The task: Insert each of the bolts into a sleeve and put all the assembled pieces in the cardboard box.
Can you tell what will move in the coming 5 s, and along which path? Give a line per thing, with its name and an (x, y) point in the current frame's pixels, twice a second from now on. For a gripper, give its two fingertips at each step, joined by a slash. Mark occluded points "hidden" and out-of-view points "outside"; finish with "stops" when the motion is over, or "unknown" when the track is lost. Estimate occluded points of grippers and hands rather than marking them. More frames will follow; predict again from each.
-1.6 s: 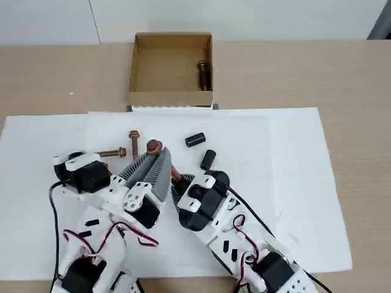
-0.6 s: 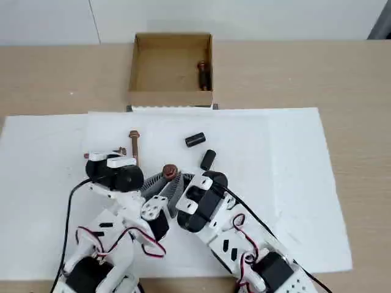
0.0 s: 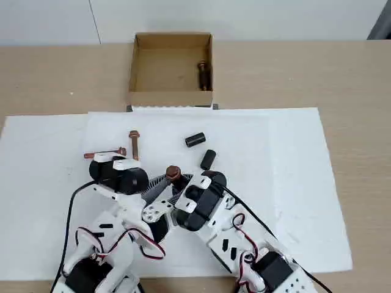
copper-colored bolt: (181, 184) (196, 179) (211, 174) (230, 169) (246, 167) hidden (206, 71) hidden hidden hidden hidden
black sleeve: (182, 184) hidden hidden hidden (245, 171) hidden (206, 74) hidden hidden hidden hidden
left gripper: (172, 173)/(187, 180) (152, 166)/(163, 171) (131, 159)/(139, 162) (119, 158)/(125, 159) (119, 162)/(125, 162) stops
right gripper: (173, 187)/(185, 175) (187, 181)/(200, 171) (202, 176)/(215, 167) (220, 168)/(234, 163) (235, 153)/(249, 151) (224, 117)/(237, 114) (199, 74)/(211, 70) (191, 75)/(202, 71) (188, 77)/(202, 70) (187, 78)/(203, 69) (192, 85)/(210, 77)

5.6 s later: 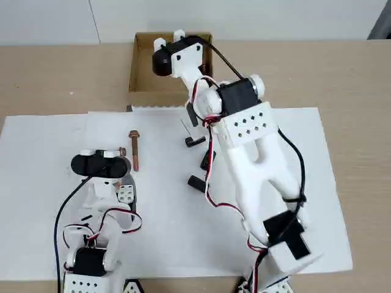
left gripper: (119, 162)/(125, 162) (115, 165)/(121, 166) (111, 169)/(117, 170) (111, 170)/(117, 170) (111, 170)/(117, 170) (111, 170)/(117, 170) (110, 170)/(116, 171) (109, 171)/(115, 172) (106, 168)/(113, 168) (98, 145)/(104, 145) (102, 129)/(109, 130)
right gripper: (194, 120)/(211, 112) (195, 149)/(208, 137) (196, 177)/(205, 163) (193, 183)/(203, 168) (192, 188)/(202, 173) (194, 188)/(202, 176) (206, 186)/(213, 178) (236, 187)/(246, 182) (260, 188)/(273, 186) (262, 189)/(275, 187) (266, 189)/(279, 189)

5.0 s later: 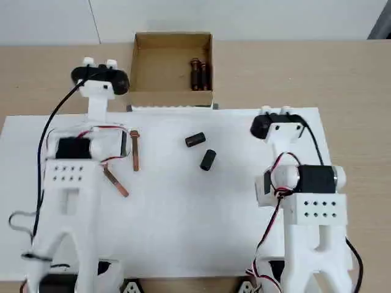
copper-colored bolt: (135, 150) (135, 150) (135, 150) (135, 150) (134, 150) (134, 150) (130, 139) (122, 112) hidden (126, 129) (127, 143)
black sleeve: hidden hidden hidden hidden hidden hidden hidden (281, 170) (284, 179) hidden hidden
left gripper: (102, 129)/(109, 130) (114, 130)/(130, 132) (124, 132)/(143, 137) (126, 135)/(143, 140) (127, 138)/(141, 142) (129, 141)/(139, 144) (127, 131)/(135, 133) (119, 101)/(128, 103) (112, 111)/(122, 114) (122, 126)/(133, 127) (123, 139)/(134, 140)
right gripper: (266, 189)/(279, 189) (269, 188)/(281, 188) (268, 189)/(280, 189) (268, 189)/(280, 189) (268, 189)/(280, 189) (268, 189)/(280, 189) (269, 183)/(283, 183) (274, 170)/(288, 170) (276, 181)/(291, 179) (271, 179)/(287, 176) (265, 171)/(280, 168)

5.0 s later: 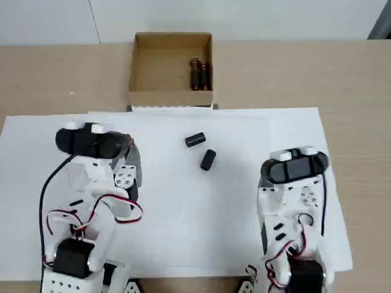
copper-colored bolt: (127, 143) (127, 146) (153, 150) (165, 153) (174, 157) (176, 159) (177, 159) (185, 169) (189, 176) hidden hidden
black sleeve: hidden (227, 162) (196, 175) (191, 179) (192, 180) (192, 180) (192, 179) (192, 179) (192, 179) hidden hidden
left gripper: (123, 139)/(134, 140) (122, 140)/(134, 138) (144, 141)/(156, 138) (154, 144)/(166, 141) (163, 147)/(174, 145) (165, 148)/(176, 146) (166, 149)/(177, 146) (175, 159)/(186, 157) (178, 166)/(190, 164) (173, 158)/(190, 160) (159, 150)/(178, 154)
right gripper: (265, 171)/(280, 168) (218, 165)/(232, 159) (188, 179)/(201, 170) (182, 182)/(195, 172) (183, 182)/(195, 172) (183, 181)/(195, 170) (183, 179)/(194, 168) (184, 180)/(195, 169) (183, 181)/(195, 170) (184, 181)/(195, 170) (190, 179)/(202, 169)

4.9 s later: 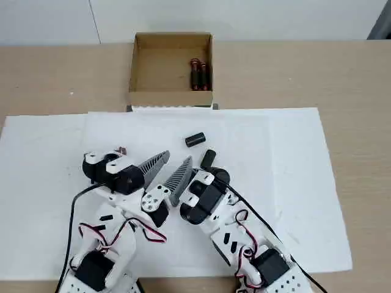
copper-colored bolt: hidden (224, 173) (232, 173) (225, 103) (213, 68) hidden hidden hidden hidden hidden (184, 75)
black sleeve: hidden hidden hidden (224, 90) (213, 68) hidden hidden hidden hidden hidden (184, 76)
left gripper: (168, 151)/(191, 156) (123, 146)/(129, 145) (125, 161)/(131, 162) (126, 166)/(132, 167) stops
right gripper: (184, 181)/(195, 170) (213, 173)/(227, 166) (222, 172)/(236, 167) (218, 106)/(232, 103) (200, 72)/(212, 70) (183, 76)/(194, 71) (176, 78)/(189, 70) (175, 79)/(191, 68) (178, 80)/(195, 71) (184, 78)/(202, 70) (193, 107)/(211, 103)

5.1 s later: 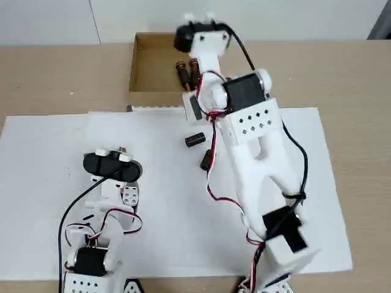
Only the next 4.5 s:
black sleeve: (208, 160) (208, 160) (208, 160) (208, 160) (210, 162) (206, 159) (207, 137) hidden hidden (253, 193)
left gripper: (126, 167)/(133, 168) (126, 167)/(133, 168) (126, 167)/(133, 168) (126, 167)/(133, 168) (126, 167)/(133, 168) (126, 167)/(133, 168) (126, 167)/(133, 168) (127, 167)/(133, 168) (111, 168)/(118, 169) (93, 155)/(100, 156)
right gripper: (194, 113)/(213, 110) (197, 153)/(216, 155) (197, 153)/(216, 156) (198, 159)/(218, 158) (203, 162)/(217, 160) (200, 158)/(213, 156) (201, 137)/(214, 136) (217, 148)/(231, 148) (234, 173)/(248, 175) (246, 193)/(260, 196)

